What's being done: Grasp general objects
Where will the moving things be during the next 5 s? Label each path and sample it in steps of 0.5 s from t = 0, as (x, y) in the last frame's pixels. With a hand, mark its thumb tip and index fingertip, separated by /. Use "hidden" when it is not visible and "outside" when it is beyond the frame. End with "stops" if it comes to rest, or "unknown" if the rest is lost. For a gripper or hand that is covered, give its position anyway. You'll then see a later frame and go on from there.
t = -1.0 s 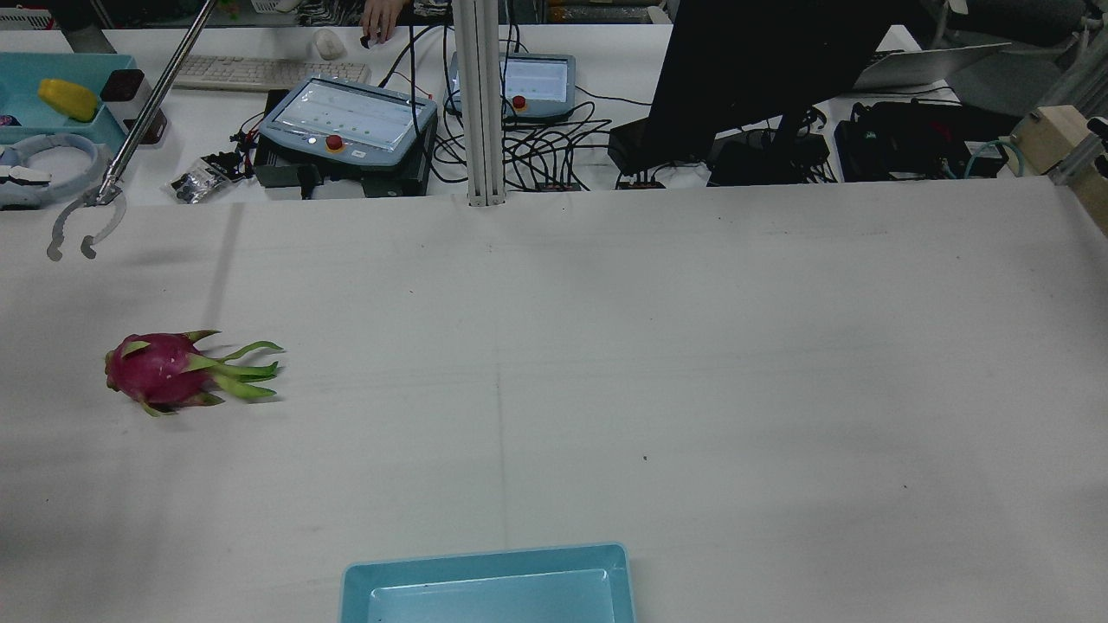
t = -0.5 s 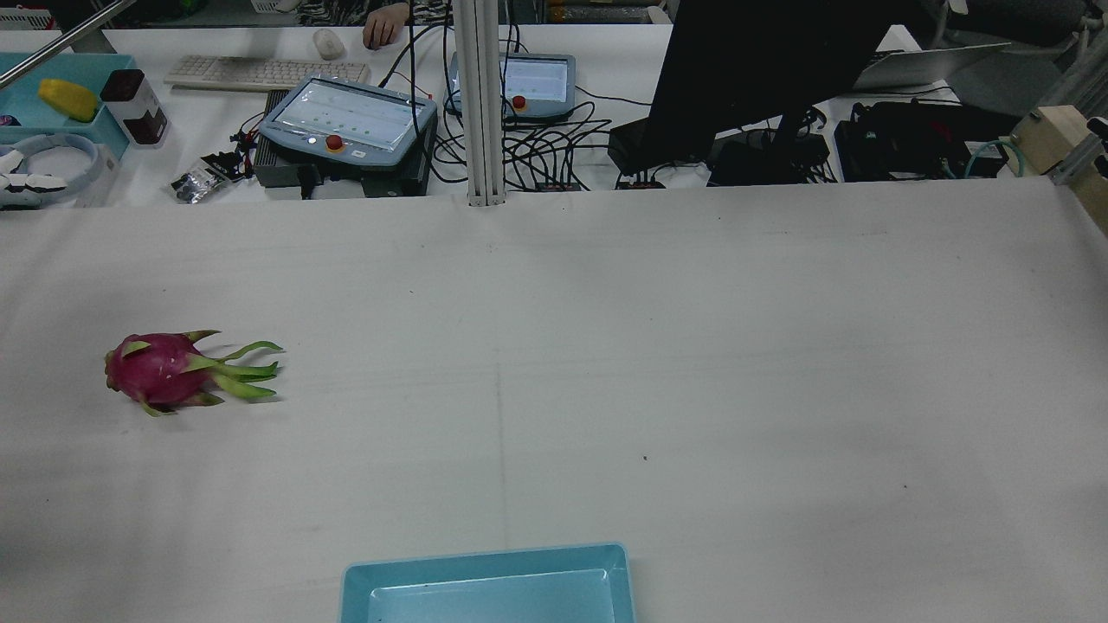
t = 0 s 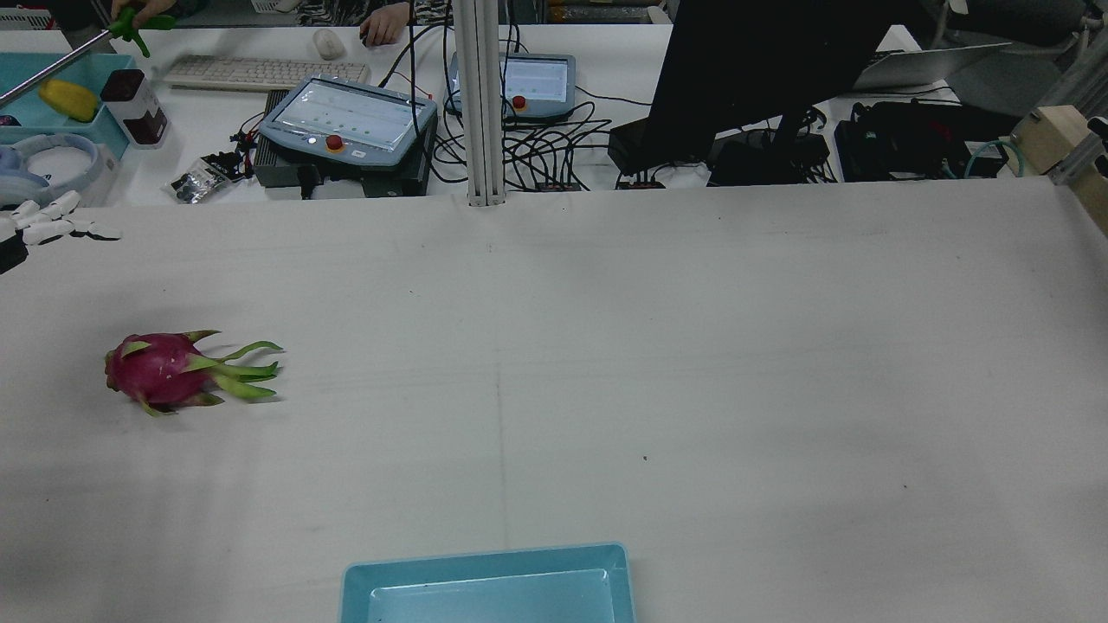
five-fingered robot hand: (0, 377)/(119, 237) (16, 412)/(153, 258) (51, 428)/(174, 285) (80, 435)/(194, 299) (106, 429)/(215, 297) (110, 430)/(219, 298) (117, 441)/(223, 314) (125, 448)/(229, 320) (112, 435)/(201, 342) stops

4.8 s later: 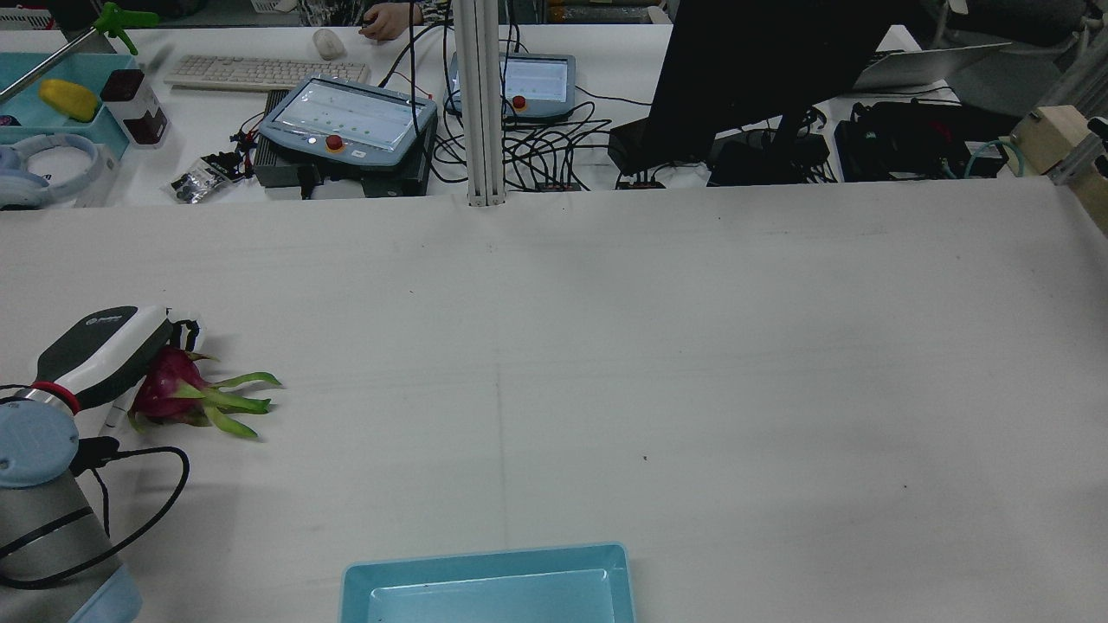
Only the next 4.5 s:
pink dragon fruit: (178, 388) (201, 380) (226, 374) (326, 447) (426, 520) (521, 589) (525, 607) (507, 614) (485, 614) (485, 613)
five-fingered robot hand: (104, 438)/(189, 351) (128, 432)/(212, 343) (153, 427)/(238, 336) (241, 494)/(351, 409) (330, 560)/(463, 481) (415, 621)/(570, 552) (435, 621)/(575, 580) (426, 621)/(546, 581) (380, 592)/(463, 524) (327, 533)/(371, 438)

